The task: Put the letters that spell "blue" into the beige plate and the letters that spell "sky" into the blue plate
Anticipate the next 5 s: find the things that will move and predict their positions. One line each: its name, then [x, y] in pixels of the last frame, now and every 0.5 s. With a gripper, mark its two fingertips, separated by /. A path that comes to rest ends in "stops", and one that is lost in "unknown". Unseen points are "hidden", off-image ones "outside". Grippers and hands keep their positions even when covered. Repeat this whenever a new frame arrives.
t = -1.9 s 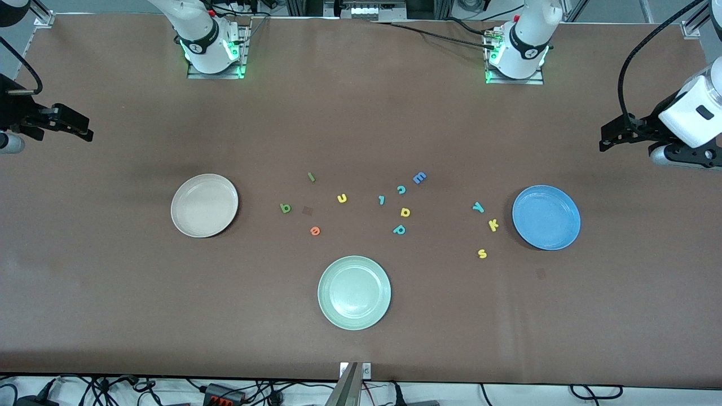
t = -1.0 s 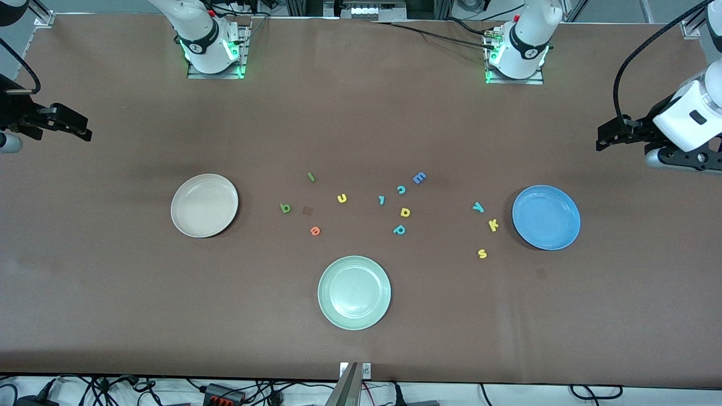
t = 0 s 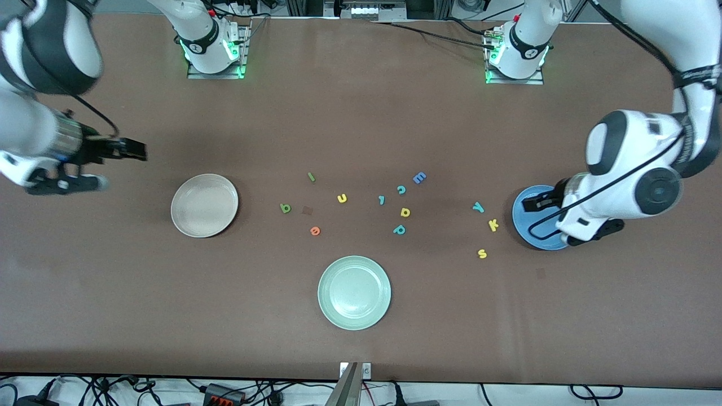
yellow letter k: [493, 224] hidden hidden hidden hidden hidden [527, 208] hidden [539, 222] stops
robot's left gripper: [527, 201]/[560, 190] [493, 221]/[521, 209] [485, 228]/[504, 224] [484, 230]/[499, 228] [489, 229]/[496, 227] [504, 217]/[512, 216] [523, 214]/[531, 213] [512, 215]/[537, 211] [473, 212]/[499, 199] [475, 209]/[488, 202] [474, 209]/[484, 204]
robot's right gripper: [102, 159]/[141, 156] [201, 183]/[235, 176] [248, 195]/[278, 186] [262, 202]/[289, 194] [270, 209]/[293, 201] [273, 211]/[294, 204] [277, 211]/[291, 207] [274, 217]/[282, 215] [218, 217]/[227, 217] [210, 200]/[220, 200] [232, 195]/[261, 189]

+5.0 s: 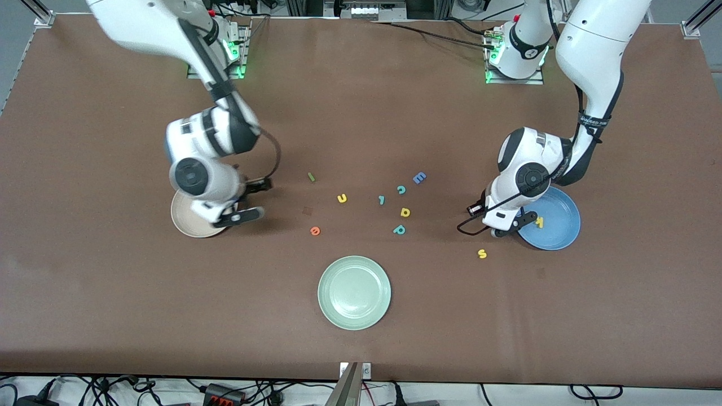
green letter l: [311, 177] hidden hidden hidden hidden hidden hidden [227, 194] stops
robot's left gripper: [474, 209]/[484, 204] [473, 210]/[483, 205] [477, 210]/[484, 206] [523, 197]/[531, 195] [536, 197]/[555, 194] [500, 216]/[531, 209] [477, 251]/[506, 243] [472, 260]/[498, 254] [478, 258]/[487, 256] [481, 255]/[487, 254] [526, 238]/[534, 237]
robot's right gripper: [236, 194]/[266, 187] [293, 180]/[319, 168] [303, 183]/[322, 174] [307, 182]/[317, 178] [304, 186]/[307, 185] [233, 204]/[237, 204] [215, 194]/[219, 193] [214, 198]/[234, 197] [272, 214]/[302, 205] [300, 228]/[325, 217] [309, 232]/[326, 223]

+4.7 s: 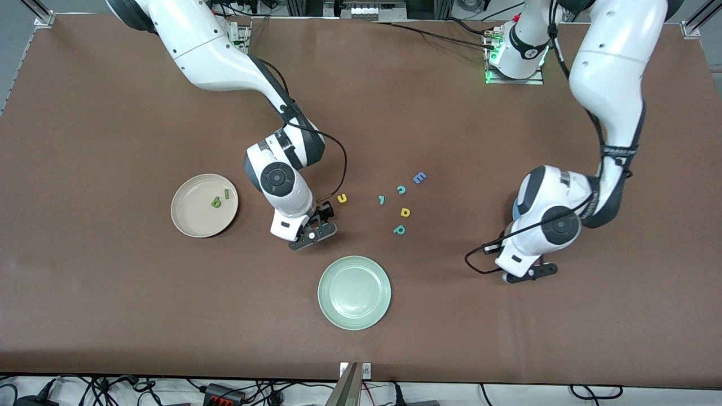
robot's left gripper: [493, 249]/[500, 247] [549, 228]/[557, 227] [539, 217]/[556, 216] [552, 224]/[586, 222] [566, 206]/[604, 208] [564, 164]/[606, 173] [599, 169]/[644, 174] [602, 170]/[649, 174] [612, 139]/[660, 142] [608, 130]/[654, 134] [610, 128]/[655, 131]
robot's right gripper: [303, 231]/[325, 221] [310, 233]/[324, 226] [310, 234]/[319, 230] [276, 237]/[284, 233] [200, 202]/[209, 200] [191, 197]/[200, 195] [190, 211]/[216, 203] [275, 203]/[304, 190] [324, 198]/[350, 185] [328, 197]/[348, 188] [333, 203]/[352, 195]

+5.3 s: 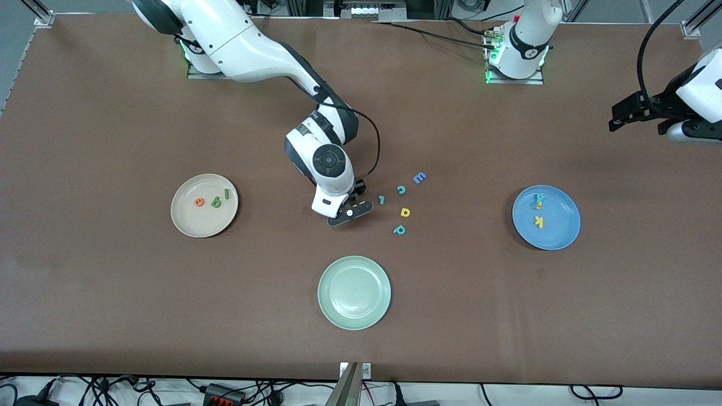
robot's left gripper: [612, 128]/[656, 131] [615, 143]/[661, 146] [615, 146]/[661, 149] [614, 157]/[659, 160] stops
robot's right gripper: [335, 205]/[352, 198] [339, 204]/[349, 200] [337, 202]/[348, 198] [339, 201]/[346, 199] [317, 211]/[325, 209] [236, 208]/[244, 207] [205, 192]/[213, 191] [190, 193]/[216, 191] [140, 205]/[179, 205] [85, 200]/[128, 202] [21, 172]/[68, 175]

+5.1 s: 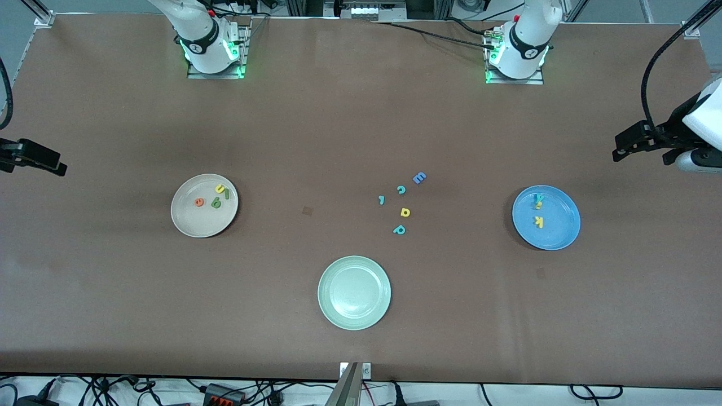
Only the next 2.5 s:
robot's right gripper: [17, 169]/[64, 172] [30, 158]/[75, 160] [45, 143]/[90, 144] stops

